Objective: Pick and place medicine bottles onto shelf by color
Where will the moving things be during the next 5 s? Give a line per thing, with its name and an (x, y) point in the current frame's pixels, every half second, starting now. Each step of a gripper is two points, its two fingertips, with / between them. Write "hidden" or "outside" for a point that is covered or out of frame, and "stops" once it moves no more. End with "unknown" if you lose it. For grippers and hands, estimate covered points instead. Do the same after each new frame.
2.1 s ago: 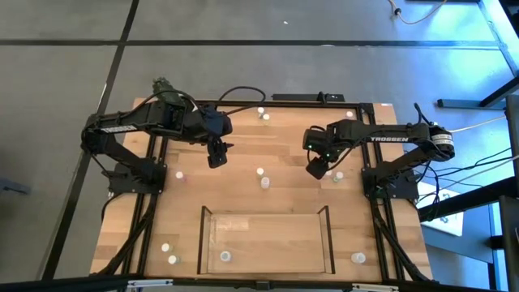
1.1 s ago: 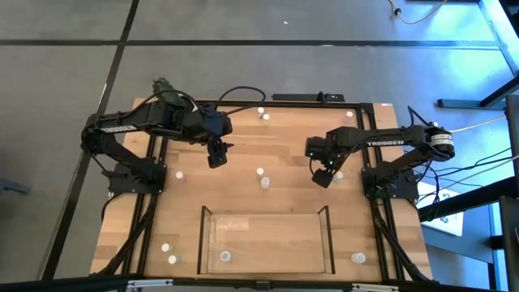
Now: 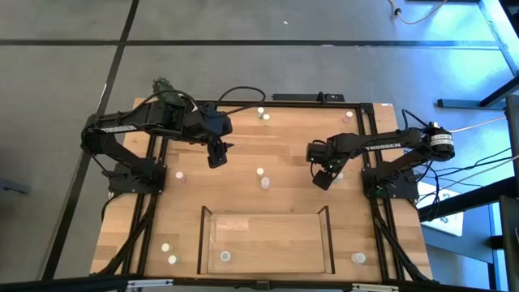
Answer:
robot's left gripper: (229, 131)/(233, 145) (229, 131)/(233, 145) (229, 131)/(233, 145) (230, 131)/(233, 145) (229, 131)/(233, 145) (229, 131)/(233, 145) (229, 131)/(233, 145) (229, 132)/(232, 146) (229, 145)/(232, 159) (235, 175)/(235, 190) (238, 197)/(235, 213)
robot's right gripper: (324, 178)/(330, 169) (324, 176)/(327, 170) (324, 174)/(328, 169) (324, 178)/(327, 173) (321, 173)/(324, 168) (319, 164)/(322, 158) (308, 162)/(310, 155) (293, 172)/(296, 165) (296, 192)/(298, 184) (295, 218)/(295, 210) (298, 233)/(298, 224)

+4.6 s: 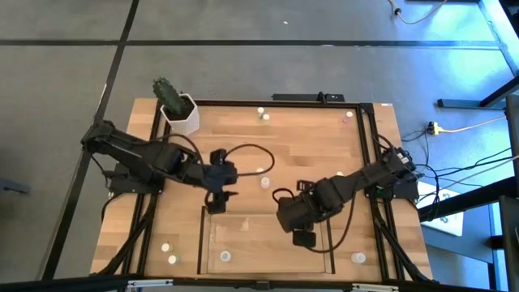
robot's left gripper: (238, 180)/(238, 194) (237, 200)/(235, 215) (236, 202)/(233, 217) (236, 202)/(233, 217) (236, 201)/(233, 217) (235, 203)/(232, 219) (233, 212)/(228, 228) (231, 215)/(225, 231) stops
robot's right gripper: (297, 222)/(297, 213) (297, 235)/(297, 226) (298, 246)/(296, 238) (299, 253)/(298, 244) (301, 258)/(301, 249) (302, 259)/(302, 250) (303, 259)/(302, 250) (303, 261)/(303, 253) (302, 259)/(302, 251) stops

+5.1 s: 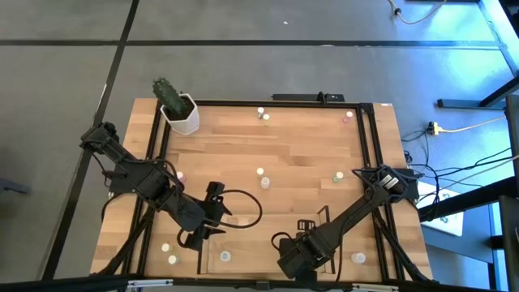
robot's left gripper: (231, 216)/(225, 231) (231, 216)/(225, 231) (231, 216)/(225, 231) (231, 216)/(225, 231) (234, 206)/(231, 222) (234, 191)/(233, 206) (227, 179)/(227, 195) (228, 160)/(232, 174) (235, 143)/(242, 155) stops
robot's right gripper: (301, 260)/(302, 248) (303, 258)/(303, 244) (303, 258)/(304, 244) (302, 258)/(302, 244) (293, 255)/(294, 240) (281, 218)/(284, 203) (274, 177)/(278, 164) (308, 145)/(313, 132) (338, 151)/(348, 145) (339, 170)/(347, 163) (338, 176)/(346, 170)

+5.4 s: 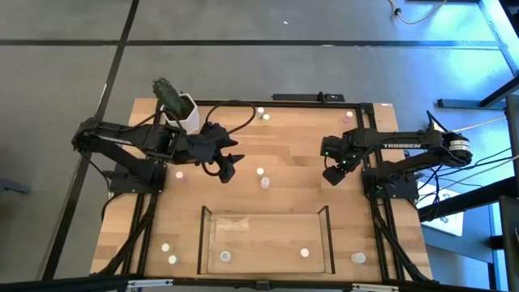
robot's right gripper: (337, 177)/(345, 170) (336, 175)/(344, 168) (339, 178)/(347, 172) (336, 178)/(344, 172) (336, 178)/(344, 172) (337, 179)/(344, 172) (338, 177)/(342, 173) (333, 175)/(337, 171) (316, 167)/(319, 163) (295, 166)/(297, 160) (295, 167)/(296, 161)

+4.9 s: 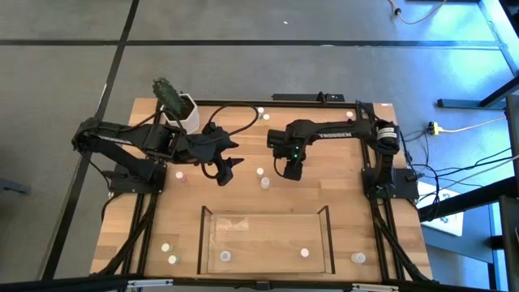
robot's left gripper: (239, 146)/(244, 159) (239, 146)/(244, 159) (239, 146)/(244, 159) (239, 146)/(244, 159) (239, 146)/(243, 160) (257, 147)/(258, 160) (263, 145)/(265, 157) (263, 146)/(264, 159) (262, 147)/(263, 160) (250, 140)/(251, 154) (244, 140)/(245, 153)
robot's right gripper: (295, 169)/(296, 163) (292, 166)/(293, 159) (291, 166)/(293, 159) (291, 161)/(292, 154) (296, 150)/(298, 143) (304, 141)/(306, 133) (305, 144)/(306, 136) (303, 149)/(302, 140) (301, 153)/(300, 142) (296, 160)/(293, 150) (294, 165)/(290, 155)

